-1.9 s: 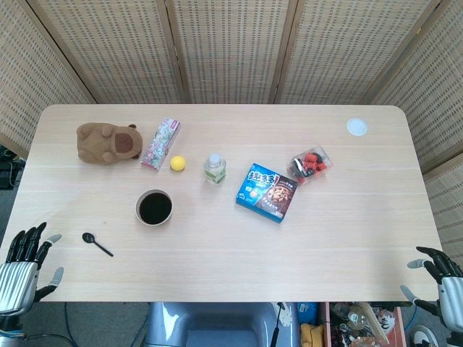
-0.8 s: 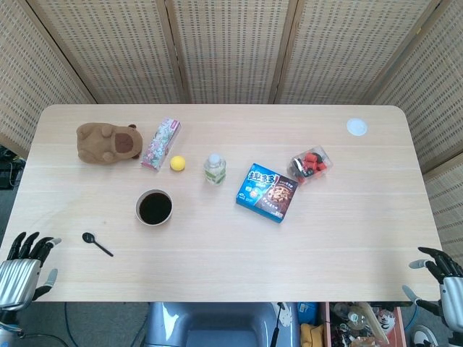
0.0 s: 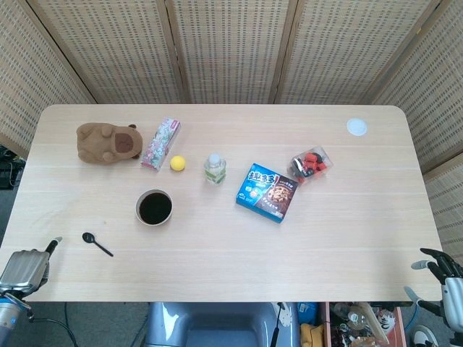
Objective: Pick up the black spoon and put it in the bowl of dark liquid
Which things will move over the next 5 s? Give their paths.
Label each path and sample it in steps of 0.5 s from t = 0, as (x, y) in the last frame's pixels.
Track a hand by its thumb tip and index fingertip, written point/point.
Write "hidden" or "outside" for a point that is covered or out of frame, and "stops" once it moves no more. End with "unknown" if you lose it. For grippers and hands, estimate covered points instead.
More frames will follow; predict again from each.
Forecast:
black spoon: (96, 244) (96, 244) (96, 244) (101, 241) (101, 241) (100, 242) (98, 243) (96, 243) (96, 243) (102, 241) (114, 239)
left hand: (48, 263)/(61, 238) (54, 262)/(68, 239) (66, 259)/(79, 238) (76, 252)/(88, 233) (97, 248)/(111, 226) (94, 260)/(108, 239) (88, 267)/(103, 248) (74, 266)/(90, 245) (76, 267)/(90, 247) (84, 263)/(98, 242) (97, 258)/(111, 238)
right hand: (405, 287)/(412, 266) (405, 288)/(413, 267) (409, 289)/(416, 269) (410, 290)/(418, 270) (413, 291)/(422, 271) (413, 291)/(421, 271) (412, 291)/(421, 271) (411, 291)/(419, 270) (412, 291)/(420, 270) (414, 292)/(422, 272) (416, 293)/(425, 273)

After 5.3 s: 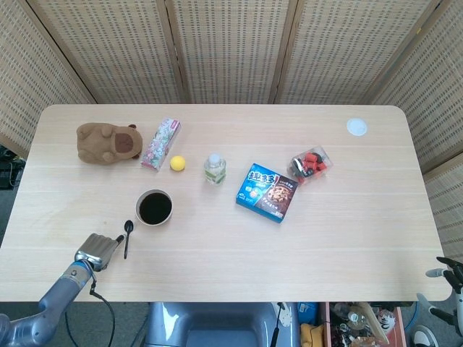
left hand: (111, 257)/(125, 236) (119, 262)/(136, 241) (125, 271)/(143, 251) (120, 271)/(137, 252) (111, 265)/(127, 246) (101, 256)/(115, 236) (98, 244)/(109, 222) (98, 235)/(102, 213) (102, 235)/(102, 221) (102, 233)/(103, 226) (103, 233)/(104, 229)

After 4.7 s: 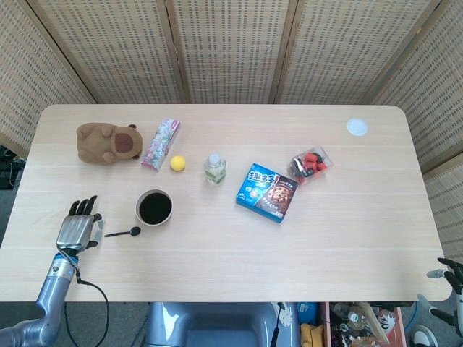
black spoon: (125, 233) (125, 233) (125, 233) (125, 233) (125, 233) (125, 233) (125, 233) (125, 233) (125, 234) (125, 230) (123, 218)
left hand: (101, 231)/(102, 227) (104, 234)/(105, 230) (108, 236)/(109, 231) (112, 236)/(112, 232) (112, 236)/(113, 232) (112, 236)/(113, 232) (113, 236)/(113, 232) (113, 236)/(114, 233) (114, 236)/(114, 233) (114, 231)/(114, 228) (110, 216)/(112, 212)

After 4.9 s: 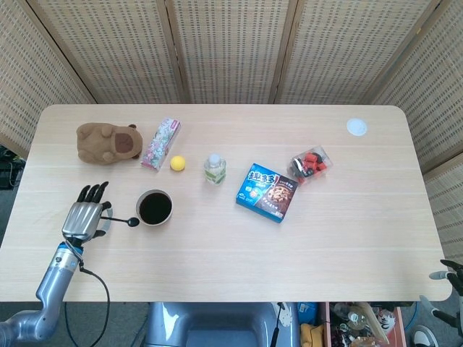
black spoon: (122, 220) (124, 206) (138, 202) (149, 200) (154, 200) stops
left hand: (110, 219)/(111, 216) (110, 202)/(115, 197) (129, 199)/(133, 194) (144, 196)/(148, 192) (151, 197)/(155, 193) (154, 194)/(157, 190) (150, 195)/(154, 190) (154, 197)/(158, 193) (151, 195)/(155, 190) stops
right hand: (420, 296)/(430, 276) (420, 296)/(429, 276) (421, 296)/(431, 277) (423, 297)/(434, 277) (426, 297)/(437, 278) (429, 299)/(441, 280) stops

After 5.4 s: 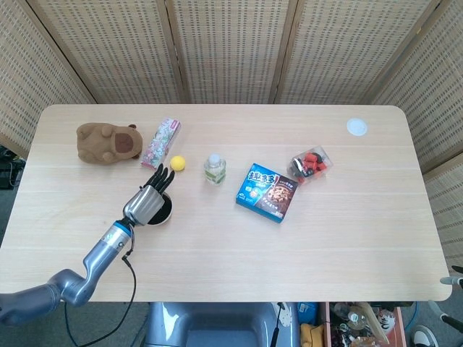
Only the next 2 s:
left hand: (143, 194)/(148, 190) (143, 198)/(149, 191) (147, 205)/(161, 184) (138, 211)/(154, 180) (114, 224)/(121, 188)
right hand: (428, 301)/(441, 280) (428, 300)/(439, 280) (426, 299)/(438, 279) (426, 296)/(437, 276) (419, 291)/(428, 270)

